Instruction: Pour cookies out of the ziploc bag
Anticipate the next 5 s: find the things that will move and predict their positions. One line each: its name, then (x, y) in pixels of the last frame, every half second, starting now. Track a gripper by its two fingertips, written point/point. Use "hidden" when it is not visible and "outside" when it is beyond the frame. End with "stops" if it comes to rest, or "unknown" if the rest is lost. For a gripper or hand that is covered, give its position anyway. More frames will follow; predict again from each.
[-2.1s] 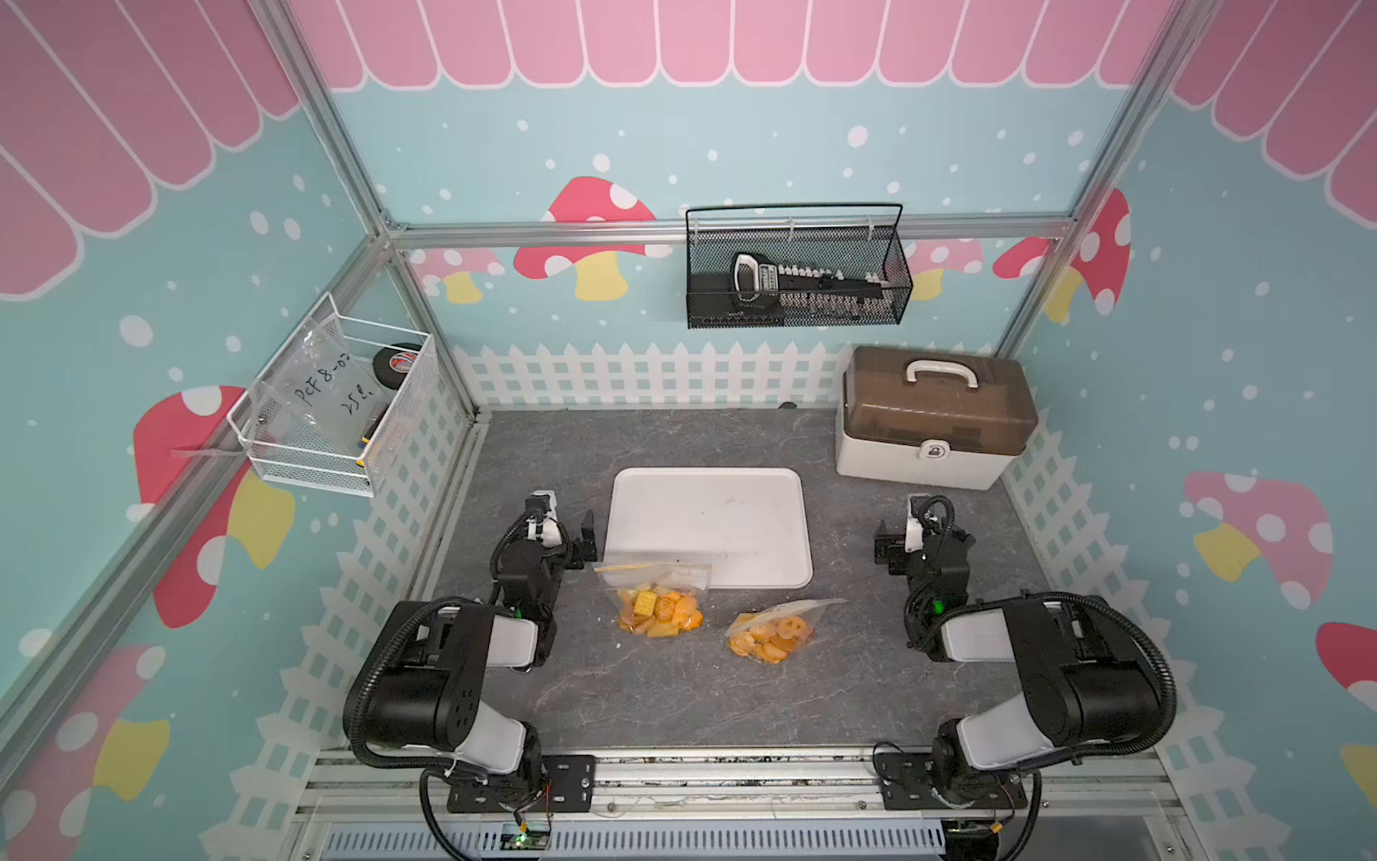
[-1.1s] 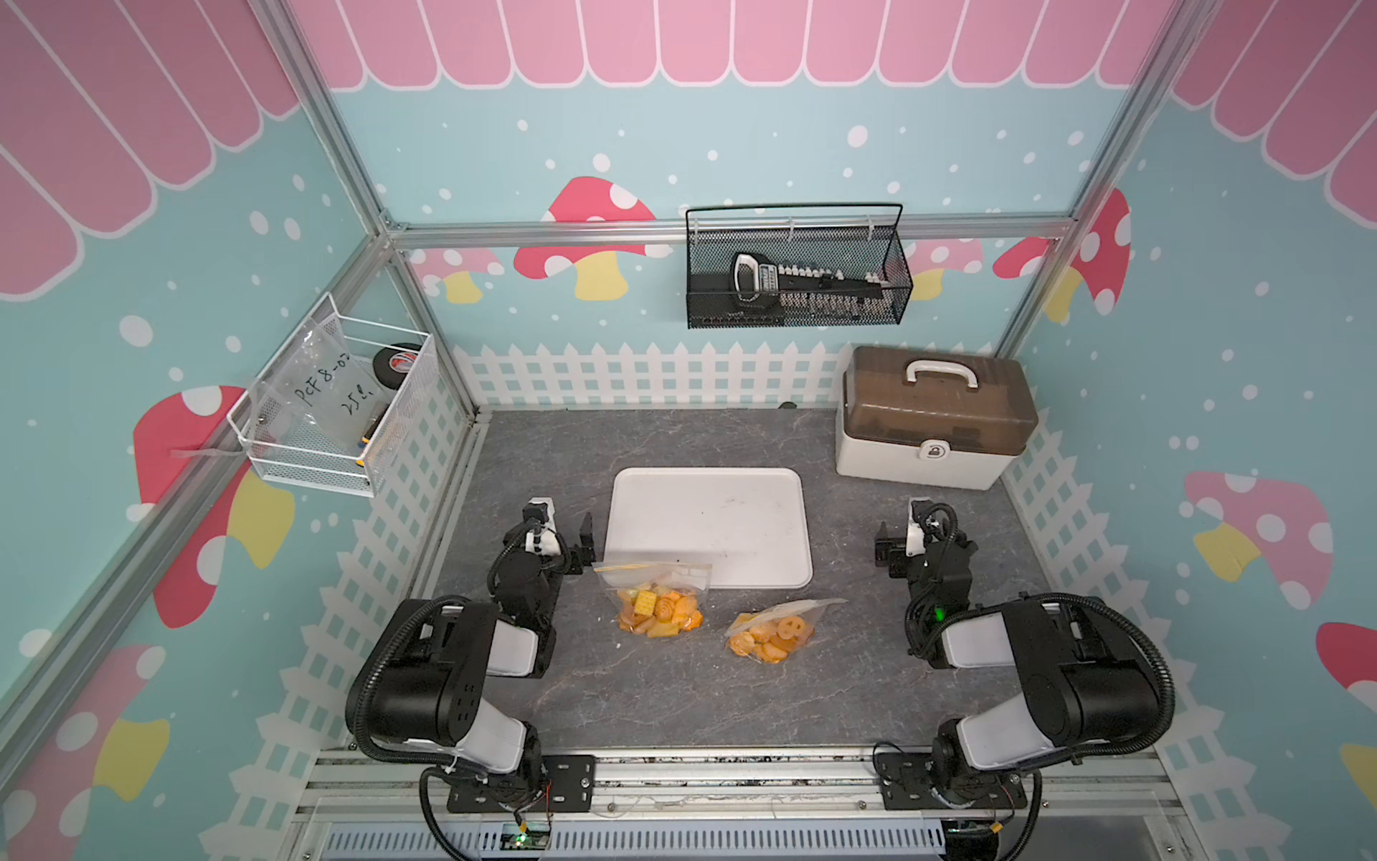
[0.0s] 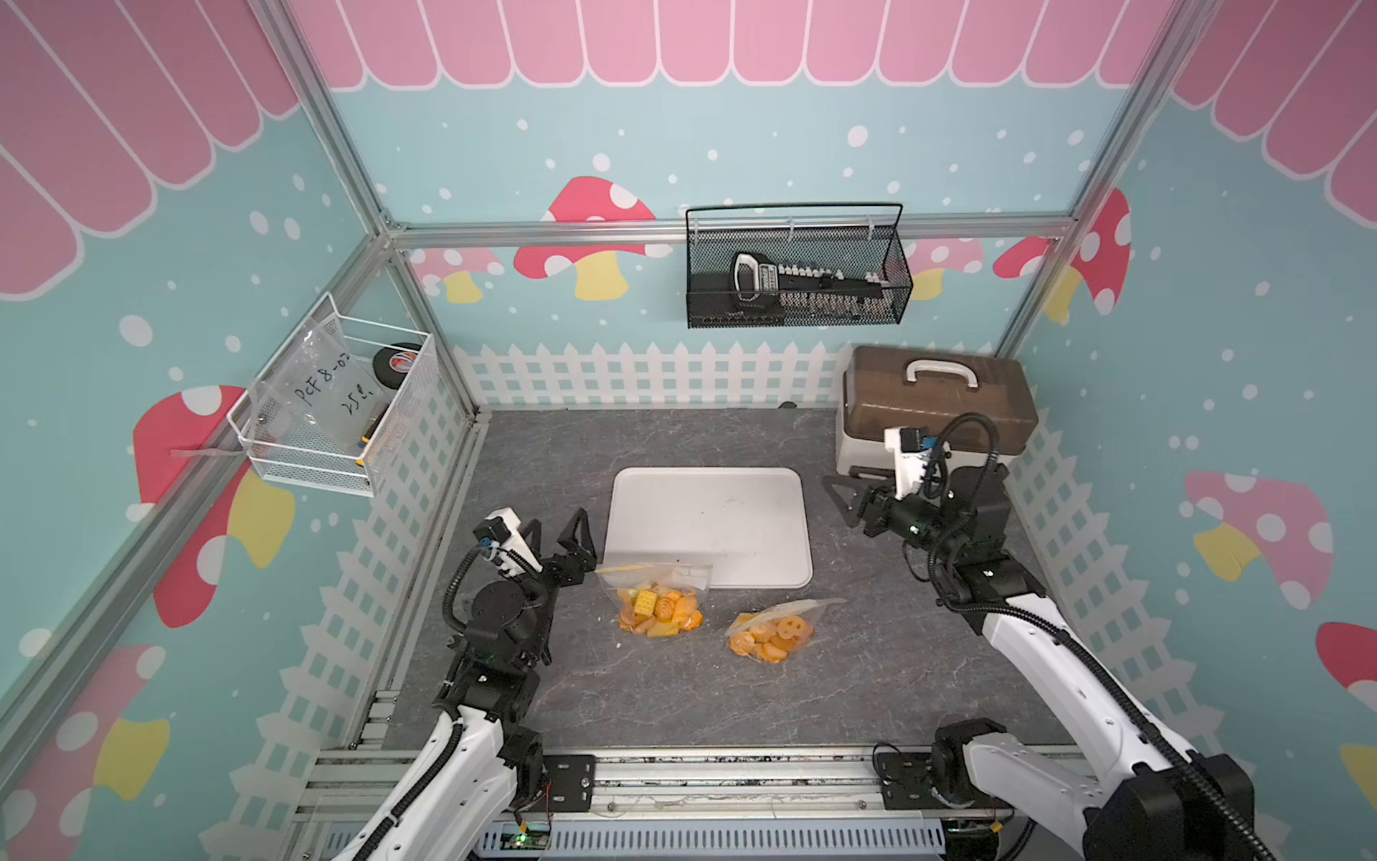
clear ziploc bag: (656, 596) (656, 596) (656, 596) (656, 596) (661, 599) (683, 612) stops
robot's left gripper: (540, 521)/(584, 512) (583, 540)/(606, 537) (594, 566)/(612, 562) (593, 575)/(610, 571) (606, 576)/(616, 574) (647, 579)/(656, 577) (652, 570)/(662, 569) (663, 577)/(672, 577) (662, 576)/(672, 576) (662, 576)/(672, 576) (651, 568)/(660, 569)
robot's right gripper: (824, 479)/(848, 472) (724, 544)/(738, 520) (664, 580)/(678, 549) (655, 575)/(663, 559) (670, 566)/(671, 564) (679, 601)/(680, 600) (678, 569)/(689, 557) (674, 581)/(685, 570) (675, 582)/(683, 573) (674, 586)/(680, 579) (681, 589)/(682, 588)

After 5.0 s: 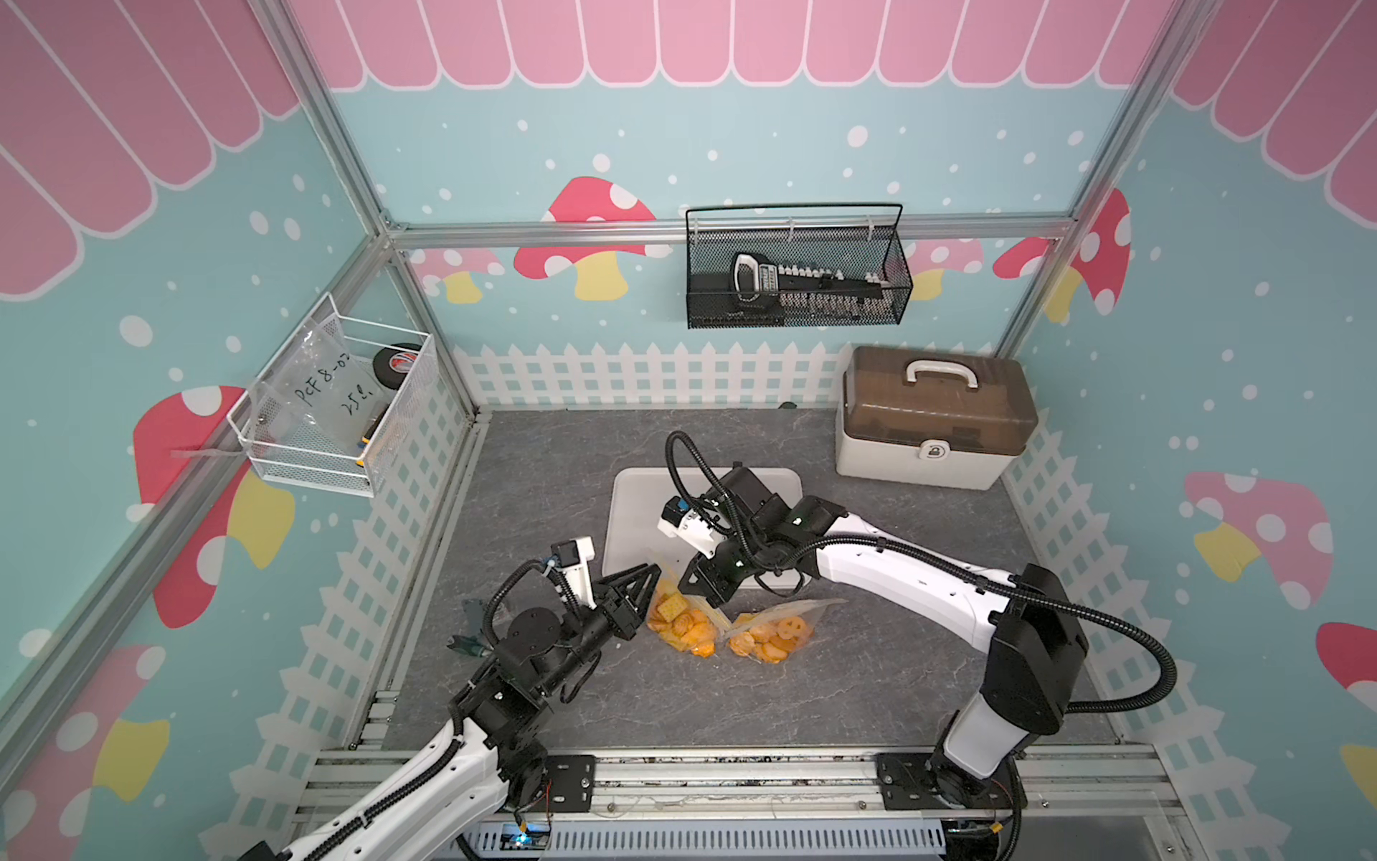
robot's left gripper: (649, 568)/(659, 569) (660, 576)/(675, 576) (670, 575)/(671, 575) (670, 575)/(670, 575) (670, 575)/(670, 575) (669, 576)/(669, 576) (670, 574)/(670, 574) (669, 574)/(671, 574) (656, 575)/(672, 577) (669, 591)/(680, 591) (665, 585)/(680, 584)

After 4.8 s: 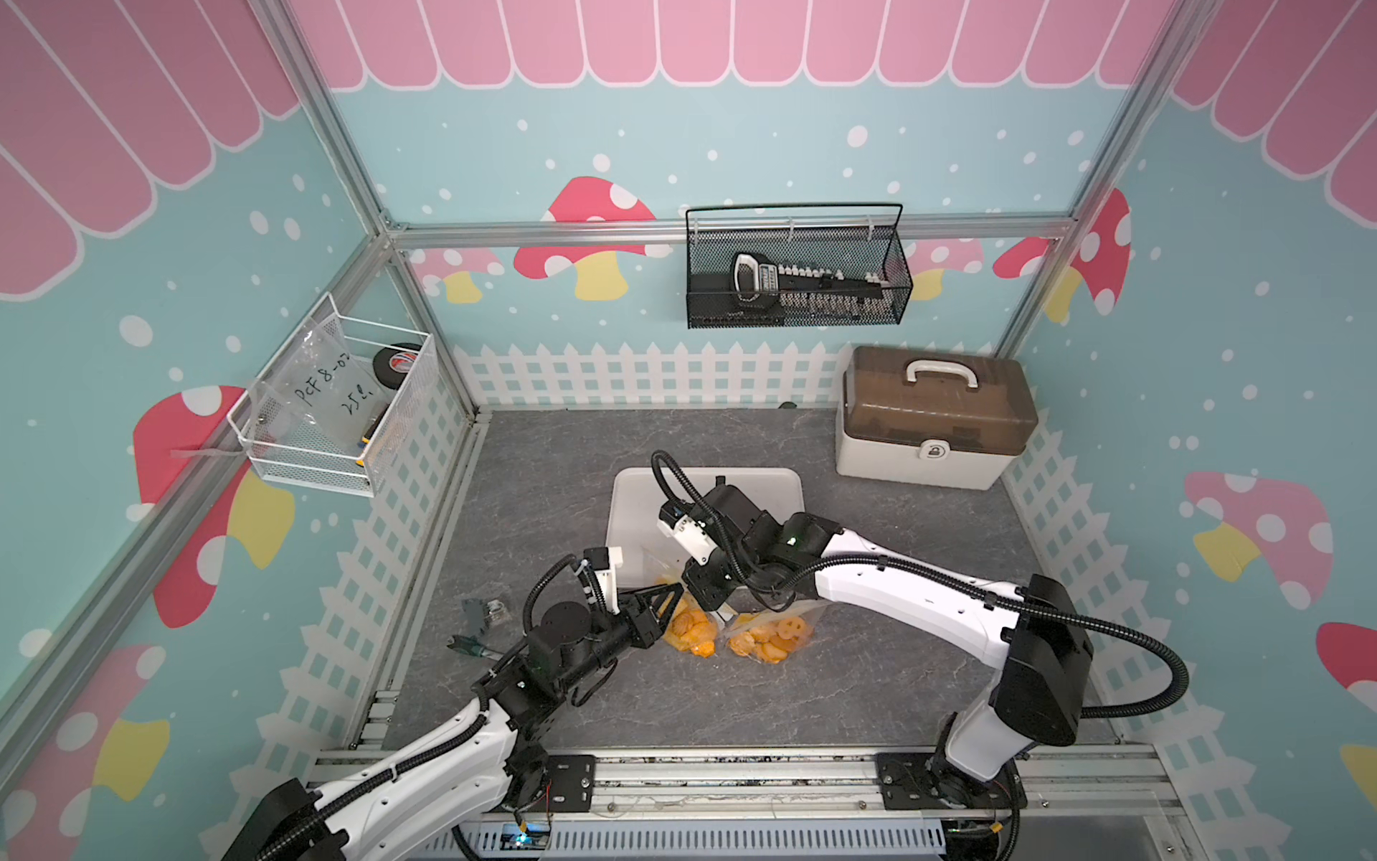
robot's left gripper: (669, 588)/(682, 588) (664, 585)/(679, 584) (671, 585)/(679, 584) (677, 582)/(678, 582) (676, 582)/(676, 582) (673, 582)/(673, 582) (665, 579)/(665, 579) (659, 597)/(660, 597) (656, 600)/(656, 600) (660, 592)/(660, 592) (662, 584)/(662, 584)
robot's right gripper: (685, 579)/(686, 577) (685, 584)/(686, 583) (684, 585)/(685, 584) (683, 586)/(684, 584) (693, 574)/(694, 572) (706, 558)/(708, 557) (713, 544)/(715, 542) (721, 544)/(723, 543) (695, 562)/(714, 545) (681, 577)/(693, 563) (675, 596)/(687, 576)

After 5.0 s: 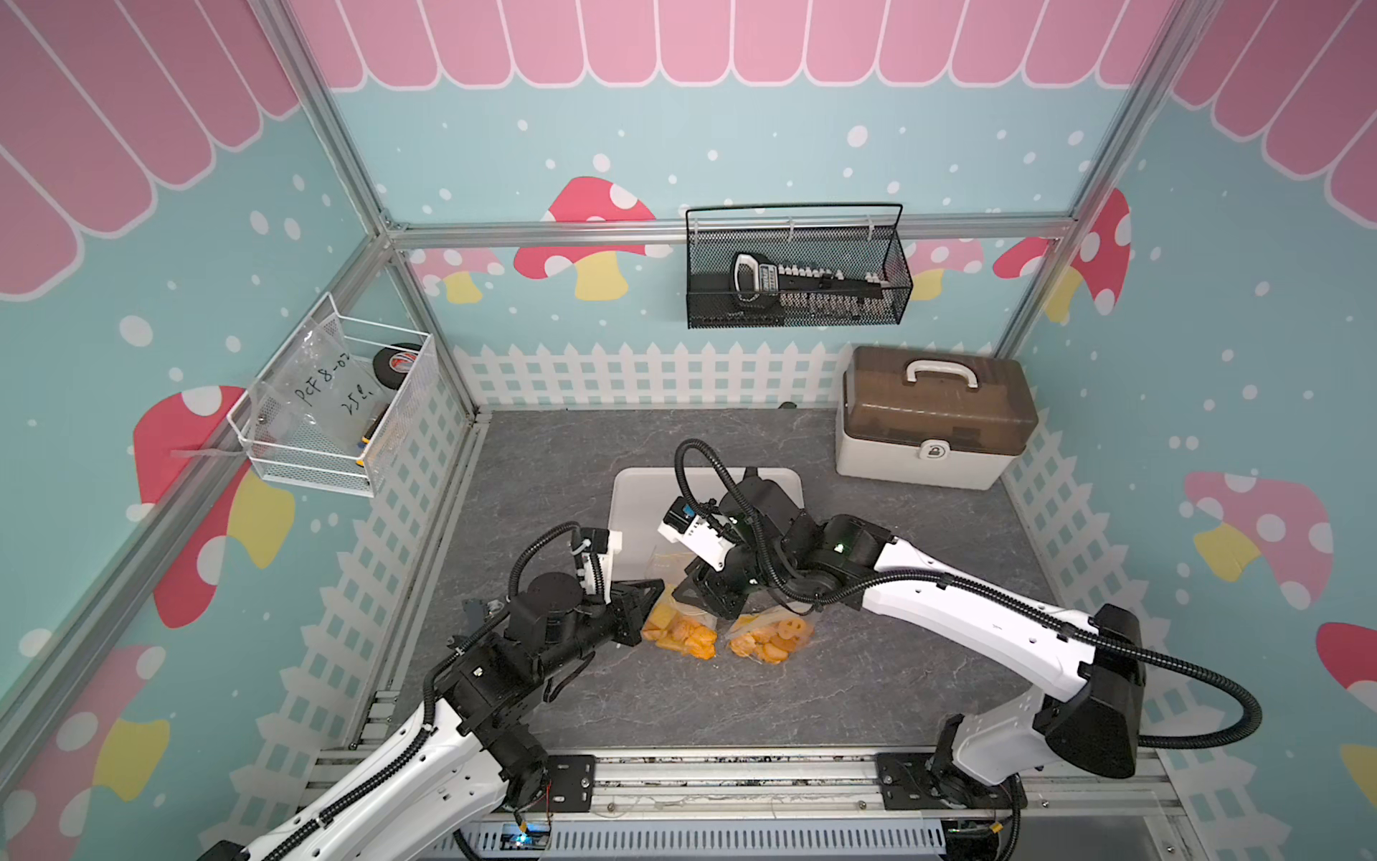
clear ziploc bag: (682, 616) (681, 614) (681, 613) (687, 588) (690, 544) (669, 528) (669, 519) (691, 514) (703, 513) stops
orange and yellow cookies: (680, 631) (678, 626) (679, 626) (687, 603) (685, 560) (661, 546) (648, 539) (671, 535) (679, 538) stops
robot's left gripper: (662, 584)/(662, 584) (664, 581)/(664, 581) (648, 571)/(673, 575) (583, 571)/(624, 568) (615, 572)/(652, 565) (578, 556)/(611, 540) (585, 556)/(617, 542) (619, 541)/(651, 531) (636, 534)/(664, 521) (642, 511)/(662, 499) (661, 508)/(661, 508)
robot's right gripper: (675, 596)/(687, 576) (668, 612)/(677, 596) (678, 595)/(680, 593) (676, 540)/(678, 538) (682, 499)/(683, 497) (642, 484)/(643, 483) (701, 519)/(702, 518) (740, 497)/(742, 496) (749, 503)/(761, 499) (754, 498)/(771, 493) (755, 497)/(771, 491)

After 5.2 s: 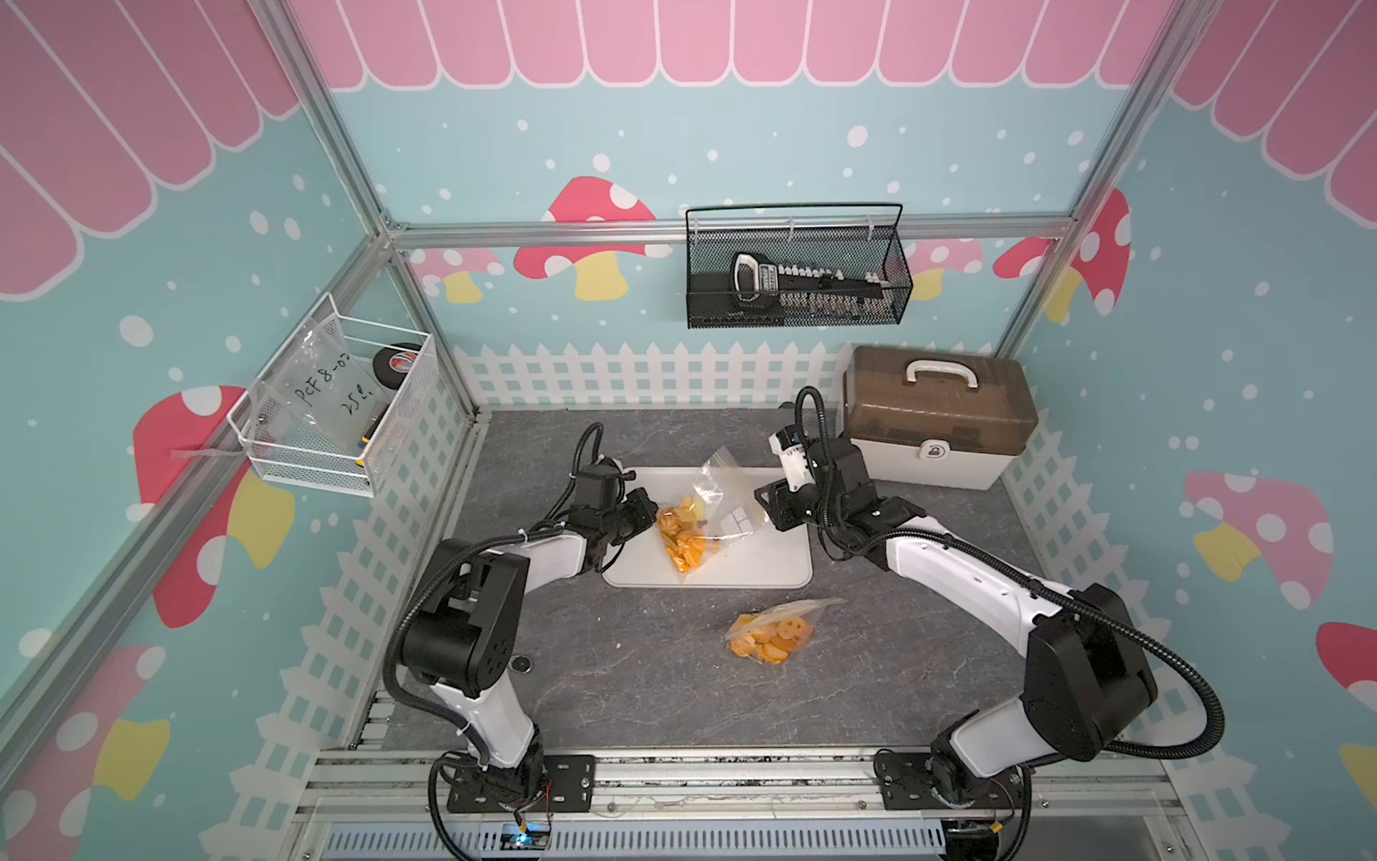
clear ziploc bag: (706, 514) (704, 514) (705, 514) (707, 514) (680, 508) (677, 517) (682, 532) stops
robot's left gripper: (656, 506)/(656, 506) (641, 493)/(652, 489) (652, 527)/(673, 518) (666, 518)/(667, 518) (657, 498)/(657, 498) (668, 481)/(668, 481) (676, 499)/(696, 499) (603, 523)/(651, 517) (620, 540)/(663, 531) (648, 535)/(671, 530) (659, 533)/(659, 533)
robot's right gripper: (756, 494)/(772, 488) (758, 493)/(774, 488) (760, 495)/(777, 489) (764, 495)/(782, 488) (767, 494)/(784, 488) (767, 494)/(784, 488) (768, 494)/(785, 488) (767, 496)/(785, 490) (751, 512)/(780, 500) (750, 513)/(775, 503) (743, 520)/(763, 509)

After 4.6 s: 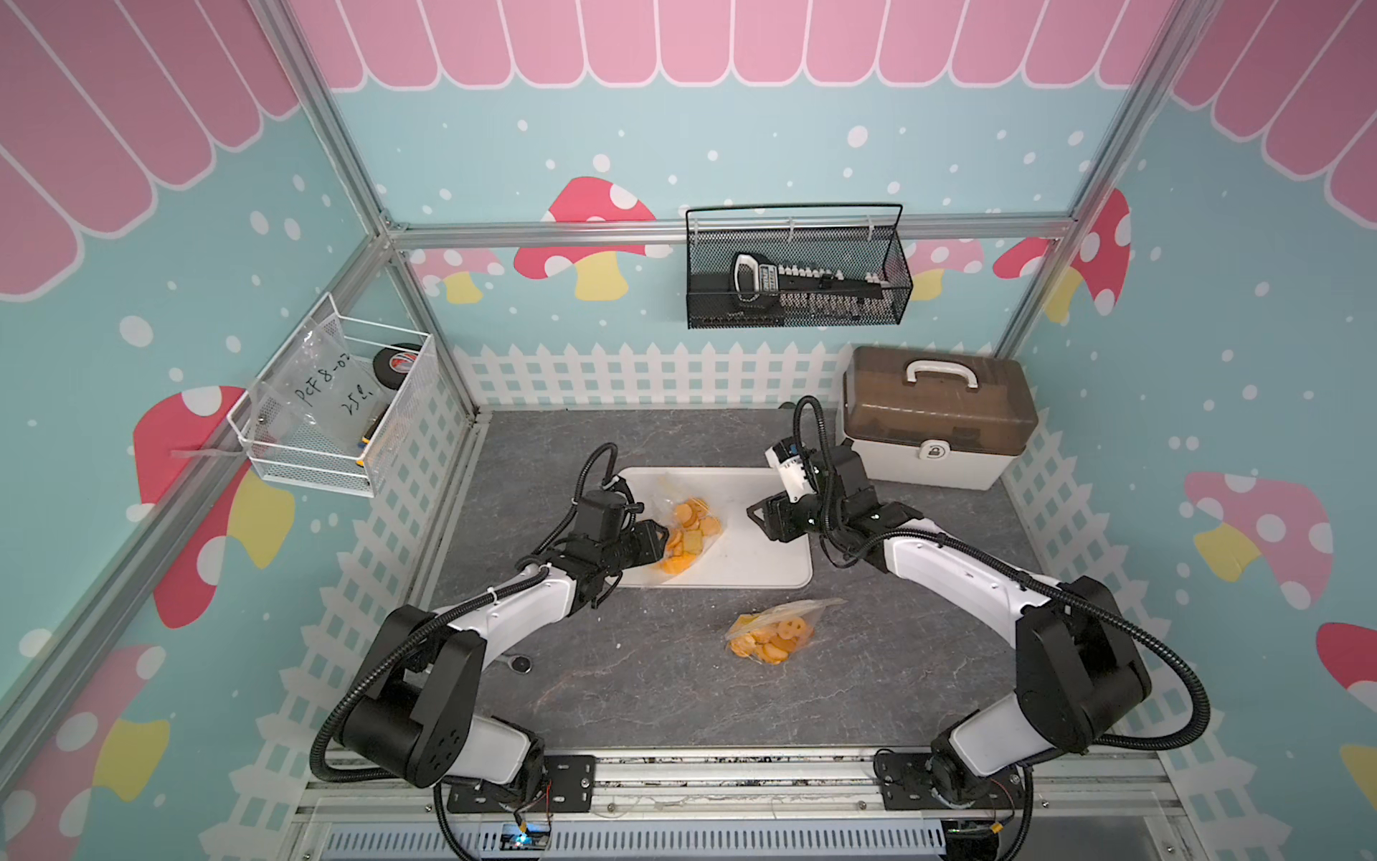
clear ziploc bag: (678, 536) (676, 536) (679, 524) (683, 513) (688, 503) (653, 488) (582, 522) (552, 544) (569, 550) (572, 554) (567, 564)
robot's left gripper: (650, 536)/(668, 532) (659, 534)/(659, 534) (665, 503)/(665, 503) (675, 483)/(676, 483) (688, 466)/(688, 466) (670, 454)/(670, 454) (552, 522)/(552, 522) (536, 557)/(576, 531) (541, 540)/(589, 520) (526, 576)/(571, 548) (496, 560)/(543, 528)
robot's right gripper: (748, 511)/(773, 501) (745, 524)/(764, 512) (750, 512)/(769, 502) (751, 511)/(770, 501) (751, 511)/(770, 501) (751, 511)/(771, 501) (754, 513)/(773, 503) (756, 512)/(776, 502) (779, 496)/(807, 485) (783, 513)/(811, 502) (776, 525)/(803, 514)

